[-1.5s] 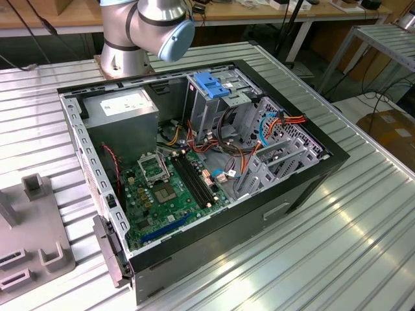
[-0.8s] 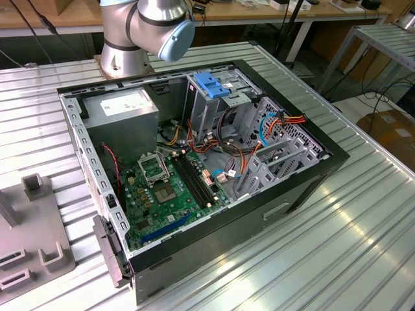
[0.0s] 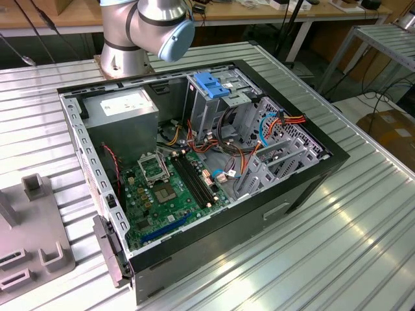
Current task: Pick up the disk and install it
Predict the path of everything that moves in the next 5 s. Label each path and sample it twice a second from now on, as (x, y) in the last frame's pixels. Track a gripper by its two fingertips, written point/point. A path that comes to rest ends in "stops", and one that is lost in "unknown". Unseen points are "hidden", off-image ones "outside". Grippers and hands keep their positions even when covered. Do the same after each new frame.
hard disk in blue caddy: hidden hidden hidden hidden hidden hidden hidden hidden hidden (2, 95) (4, 86)

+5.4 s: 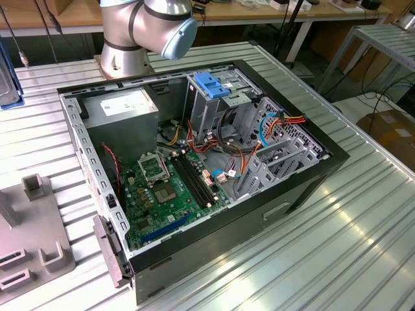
hard disk in blue caddy: (6, 78) (9, 69) (13, 62) (16, 56) (20, 55) (24, 53) (29, 52) (34, 50) (41, 49) (48, 48) (57, 47)
gripper: outside outside outside outside outside outside outside outside outside/(1, 28) (8, 15)/(13, 28) (20, 15)/(25, 27)

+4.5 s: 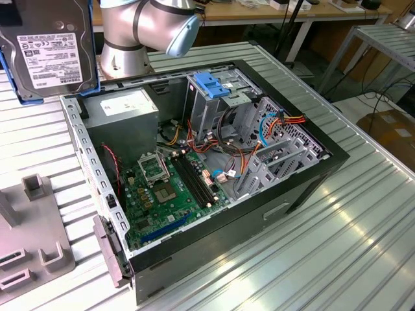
hard disk in blue caddy: (48, 48) (57, 47) (66, 46) (77, 44) (89, 43) (101, 42) (112, 40) (123, 39) (132, 38) (134, 39) (139, 42)
gripper: (8, 15)/(13, 28) (20, 15)/(25, 27) (31, 14)/(36, 26) (44, 14)/(50, 25) (58, 13)/(64, 24) (70, 12)/(77, 23) (85, 12)/(91, 22) (97, 11)/(104, 21) (106, 11)/(113, 21) (110, 12)/(117, 22) (114, 15)/(122, 25)

